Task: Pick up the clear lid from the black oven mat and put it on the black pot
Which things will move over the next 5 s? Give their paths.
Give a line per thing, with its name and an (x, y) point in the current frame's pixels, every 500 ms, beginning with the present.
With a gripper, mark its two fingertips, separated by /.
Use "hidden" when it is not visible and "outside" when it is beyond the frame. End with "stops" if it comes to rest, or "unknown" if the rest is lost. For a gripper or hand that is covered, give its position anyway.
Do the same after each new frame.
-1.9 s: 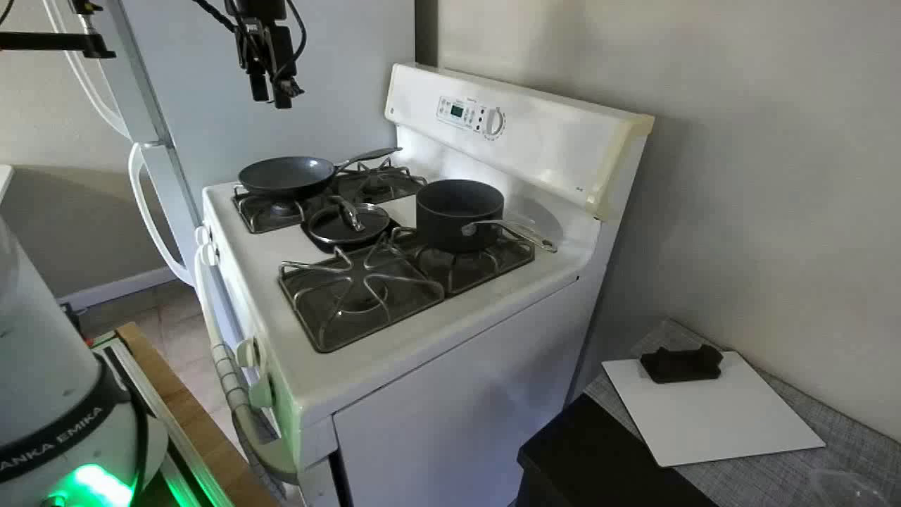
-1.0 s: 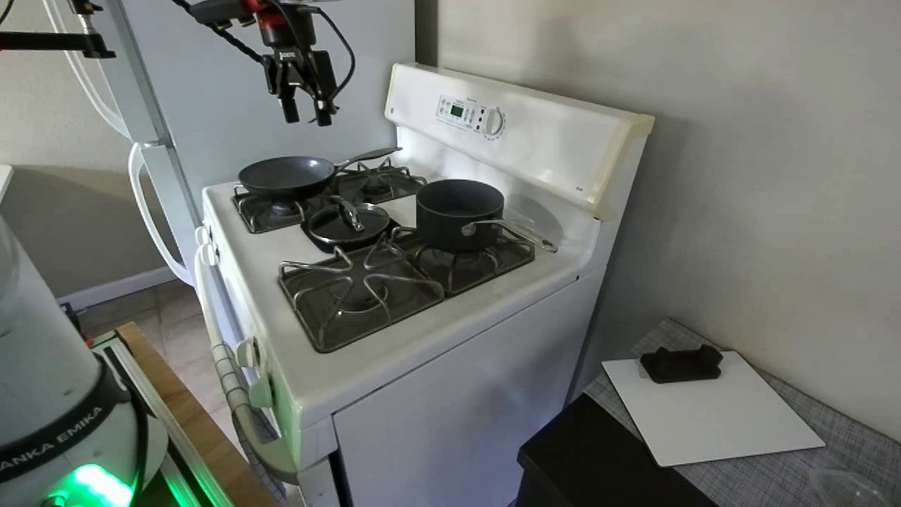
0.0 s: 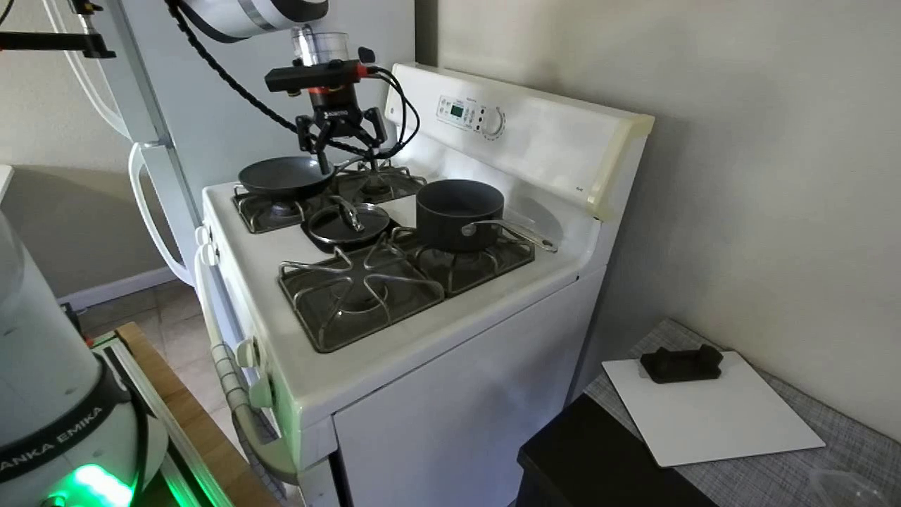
gripper: (375, 169)/(330, 174) (375, 176)/(330, 182) (370, 195)/(327, 202) (361, 206)/(324, 211) (362, 207)/(325, 211) (362, 213)/(331, 215) (366, 212)/(335, 215) (363, 213)/(334, 214) (361, 216)/(336, 215) (359, 222)/(342, 220) (346, 222)/(341, 221)

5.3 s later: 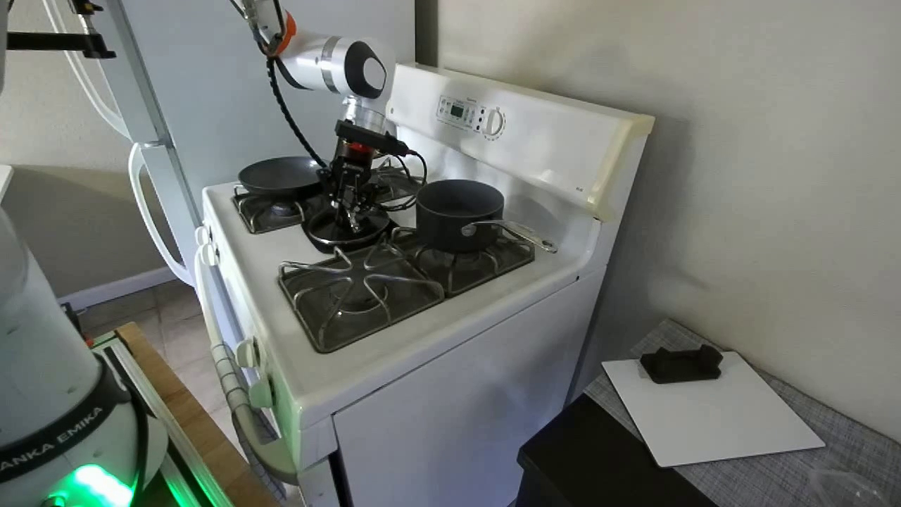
clear glass lid: (349, 221) (348, 216) (348, 211) (349, 194) (361, 158) (373, 141) (388, 140) (405, 145) (425, 155) (445, 168) (453, 177)
gripper: (342, 221)/(342, 221) (342, 220)/(342, 220) (343, 209)/(343, 209) (343, 190)/(343, 190) (351, 154)/(351, 154) (367, 130)/(367, 130) (371, 133)/(371, 133) (393, 138)/(393, 138) (419, 150)/(419, 150) (436, 164)/(436, 164) (446, 172)/(446, 172)

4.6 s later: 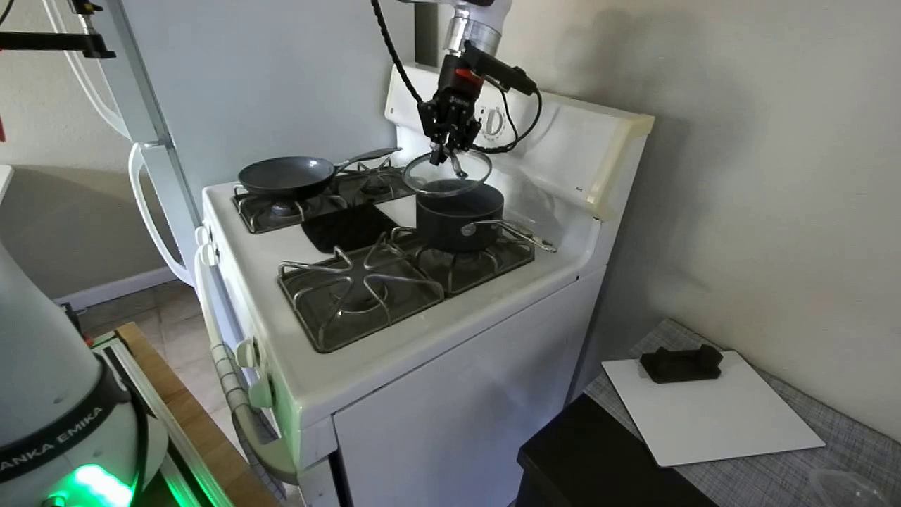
clear glass lid: (448, 170) (455, 179) (458, 185) (460, 189) stops
gripper: (438, 166)/(438, 166) (447, 174)/(447, 174) (453, 183)/(453, 183) (453, 186)/(453, 186) (456, 189)/(456, 189) (458, 188)/(458, 188) (458, 189)/(458, 189) (457, 188)/(457, 188) (461, 189)/(454, 187) (472, 176)/(446, 169) (478, 131)/(448, 129)

